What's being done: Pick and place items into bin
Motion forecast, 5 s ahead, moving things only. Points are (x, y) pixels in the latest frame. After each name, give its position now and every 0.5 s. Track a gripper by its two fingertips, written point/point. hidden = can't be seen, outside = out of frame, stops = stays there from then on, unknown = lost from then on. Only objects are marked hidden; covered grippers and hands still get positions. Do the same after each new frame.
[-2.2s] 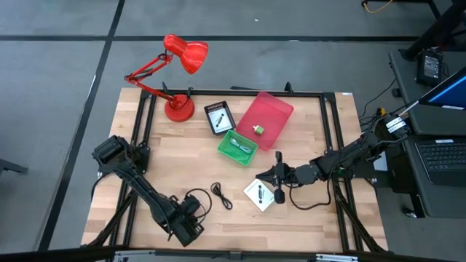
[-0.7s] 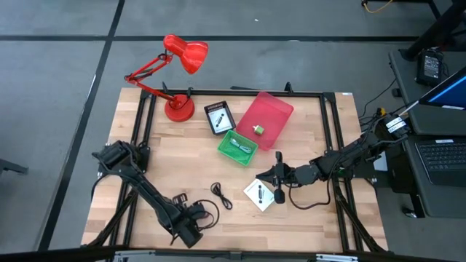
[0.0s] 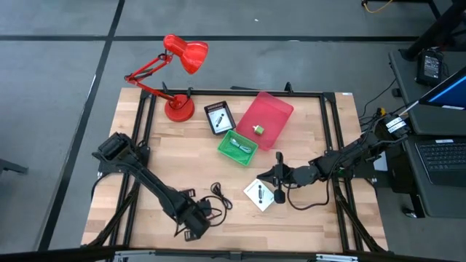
dark red coiled cable: hidden (205, 218) (208, 204) (211, 192) (213, 186) (216, 179) (221, 165) (225, 151) (234, 149) (238, 147) (238, 148)
robot's left gripper: (196, 218)/(196, 218) (199, 217)/(199, 217) (207, 202)/(206, 203) (212, 190)/(212, 191) (215, 186)/(215, 187) (218, 180)/(218, 181) (224, 162)/(224, 163) (228, 151)/(228, 152) (236, 146)/(236, 147) stops

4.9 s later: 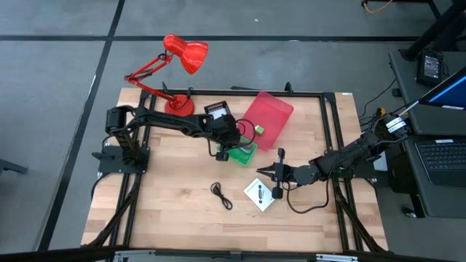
robot's left gripper: (238, 144)/(238, 145) (239, 143)/(239, 146) (237, 145)/(237, 148) (218, 158)/(218, 158) (206, 155)/(206, 155) stops
robot's right gripper: (257, 171)/(257, 171) (257, 171)/(257, 171) (257, 171)/(257, 171) (257, 171)/(257, 171) (254, 173)/(255, 168) (257, 171)/(261, 161) (275, 177)/(284, 169) (285, 175)/(295, 169) (291, 178)/(302, 174) (293, 181)/(303, 179) (293, 181)/(302, 180)

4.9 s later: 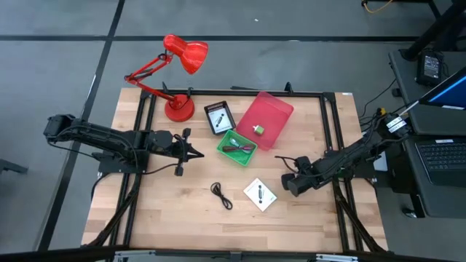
pink charger plug: hidden hidden hidden (279, 167) (268, 161) (267, 156) (266, 152) (266, 144) (267, 130) (268, 122) (266, 115)
robot's right gripper: (292, 182)/(302, 180) (294, 181)/(301, 179) (287, 182)/(294, 178) (276, 169)/(281, 164) (264, 166)/(268, 159) (263, 162)/(266, 154) (262, 157)/(266, 150) (262, 148)/(265, 142) (263, 132)/(268, 127) (265, 124)/(271, 120) (261, 118)/(267, 114)

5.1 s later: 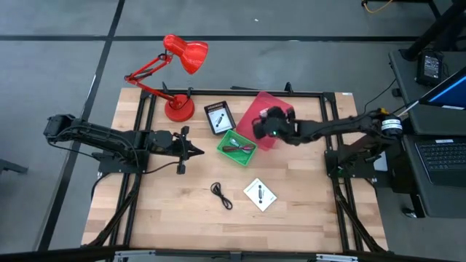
robot's left gripper: (204, 153)/(204, 153) (204, 153)/(204, 153) (204, 153)/(204, 153) (204, 153)/(204, 153) (204, 153)/(204, 153) (204, 153)/(204, 153) (204, 153)/(204, 153) (204, 153)/(204, 153) (205, 153)/(204, 153) (204, 158)/(204, 158) (219, 168)/(219, 168)
robot's right gripper: (261, 116)/(268, 113) (264, 113)/(270, 109) (264, 117)/(270, 114) (261, 118)/(268, 115) (261, 119)/(268, 115) (261, 119)/(268, 115) (259, 121)/(267, 115) (257, 122)/(263, 116) (260, 133)/(262, 131) (262, 159)/(262, 159) (270, 172)/(270, 171)

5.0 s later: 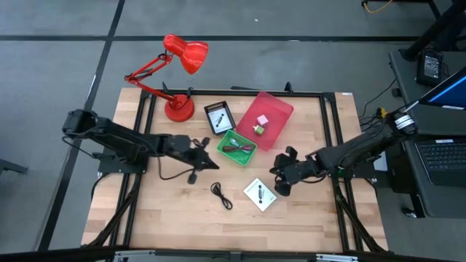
robot's left gripper: (219, 168)/(219, 168) (235, 176)/(235, 176) (239, 181)/(239, 182) (240, 178)/(240, 179) (239, 178)/(239, 179) (239, 178)/(239, 179) (239, 178)/(239, 179) (239, 178)/(239, 181) (241, 183)/(242, 189) (242, 185)/(244, 190) (244, 188)/(246, 193)
robot's right gripper: (270, 172)/(270, 171) (282, 187)/(282, 187) (280, 199)/(280, 199) (278, 200)/(278, 200) (275, 197)/(275, 197) stops

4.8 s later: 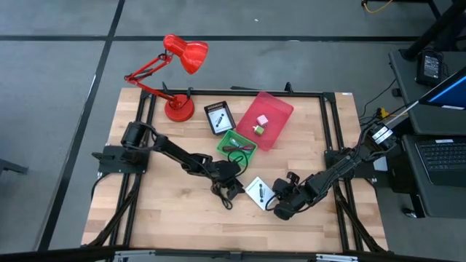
white booklet: (261, 193) (261, 193) (261, 193) (259, 193) (257, 193) (254, 194) (253, 196) (252, 197) (253, 193) (254, 189) (250, 180)
robot's left gripper: (243, 187)/(245, 192) (245, 188)/(247, 192) (246, 188)/(248, 192) (246, 189)/(248, 193) (245, 190)/(247, 195) (243, 191)/(245, 195) (238, 201)/(240, 205) (242, 196)/(243, 199) (244, 195)/(244, 197) (246, 190)/(246, 191) (241, 181)/(242, 183)
robot's right gripper: (276, 195)/(276, 195) (276, 195)/(276, 195) (276, 195)/(276, 195) (274, 195)/(274, 195) (273, 194)/(273, 194) (269, 198)/(269, 198) (269, 199)/(269, 199) (269, 200)/(269, 200) (269, 200)/(269, 200) (269, 198)/(269, 198) (268, 191)/(268, 191)

